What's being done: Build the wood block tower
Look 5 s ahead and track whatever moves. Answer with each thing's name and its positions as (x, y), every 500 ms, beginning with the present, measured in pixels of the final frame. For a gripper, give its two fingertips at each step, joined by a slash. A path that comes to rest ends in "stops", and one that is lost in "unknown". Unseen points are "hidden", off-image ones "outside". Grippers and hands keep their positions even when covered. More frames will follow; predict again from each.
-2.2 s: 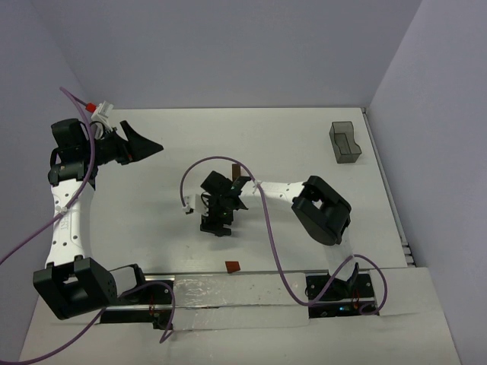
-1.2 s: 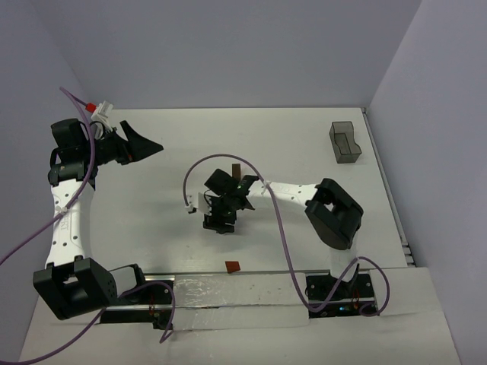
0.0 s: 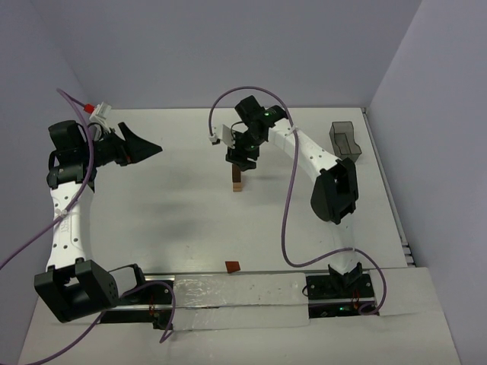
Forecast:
robot's right gripper: (241, 170)/(242, 155) (238, 171)/(238, 155) (238, 173)/(237, 158) (237, 175)/(237, 160) (237, 175)/(236, 161) stops

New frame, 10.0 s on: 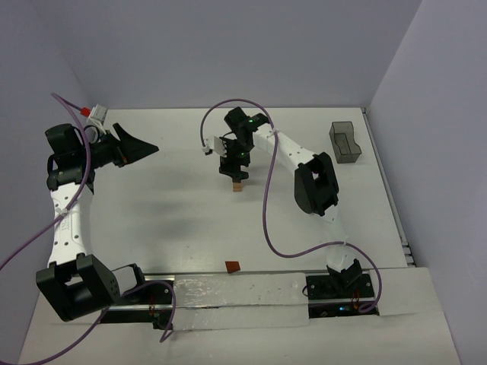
robot's left gripper: (148, 150)/(157, 147) (149, 151)/(157, 147) (149, 151)/(157, 147) (149, 151)/(157, 147) (149, 151)/(157, 147) (149, 151)/(157, 147) (149, 151)/(157, 147) (149, 152)/(158, 149) (146, 154)/(158, 152) (150, 162)/(161, 167) (151, 163)/(162, 169)
robot's right gripper: (235, 181)/(234, 161) (236, 181)/(235, 161) (236, 181)/(235, 161) (236, 183)/(235, 163) (237, 182)/(236, 162) (240, 183)/(238, 163) (250, 184)/(248, 164) (278, 177)/(279, 156) (274, 214)/(275, 192) (241, 257)/(233, 236) (236, 269)/(227, 249)

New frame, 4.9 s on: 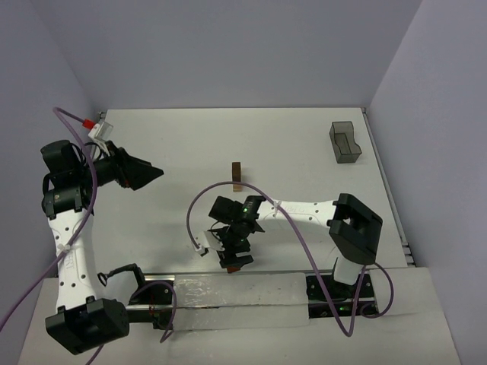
red-brown triangular wood block: (232, 267) (232, 267) (232, 267) (232, 267) (233, 265) (229, 213) (229, 181) (231, 174) (231, 174) (231, 172) (231, 170)
robot's left gripper: (151, 163)/(162, 170) (151, 160)/(161, 165) (150, 159)/(161, 163) (150, 159)/(161, 163) (149, 159)/(161, 163) (154, 167)/(164, 173) (195, 173)/(198, 179) (212, 168)/(215, 172) (222, 170)/(224, 172) stops
robot's right gripper: (237, 268)/(228, 248) (233, 272)/(224, 252) (231, 273)/(224, 253) (230, 273)/(224, 256) (229, 269)/(226, 261) (225, 197)/(224, 189) (231, 184)/(227, 178) (232, 172)/(229, 168) (231, 171)/(228, 168) stops

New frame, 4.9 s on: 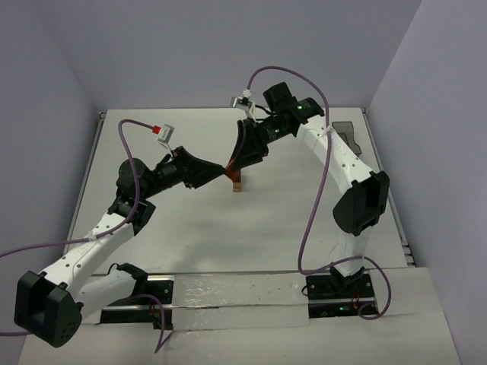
robot's left gripper: (223, 166)/(225, 168) (226, 171)/(228, 172) (226, 169)/(228, 170) (227, 169)/(228, 169) (224, 177)/(227, 178) (216, 167)/(223, 166) (225, 170)/(233, 169) (226, 169)/(234, 167) (228, 169)/(236, 167) stops
robot's right gripper: (230, 168)/(228, 166) (229, 165)/(227, 162) (229, 165)/(226, 162) (229, 165)/(226, 162) (230, 154)/(232, 150) (273, 102)/(296, 96) (282, 111)/(308, 105) (283, 116)/(308, 111) (283, 119)/(308, 114) stops

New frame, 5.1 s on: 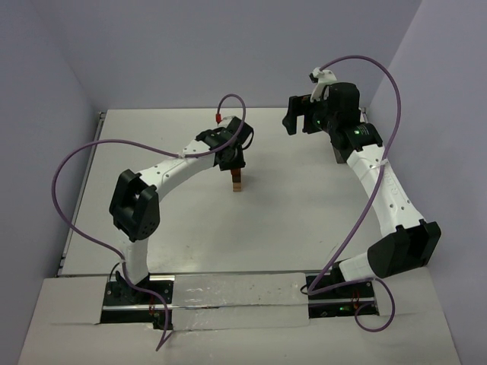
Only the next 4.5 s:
robot's left gripper: (230, 167)/(238, 166) (231, 168)/(239, 167) (229, 168)/(242, 166) (225, 165)/(250, 163) (227, 162)/(252, 162) (227, 169)/(248, 169) (228, 168)/(246, 168) (229, 168)/(243, 168) stops
robot's right gripper: (284, 121)/(309, 115) (284, 121)/(309, 115) (283, 121)/(308, 115) (282, 121)/(307, 116) (279, 126)/(302, 121) stops

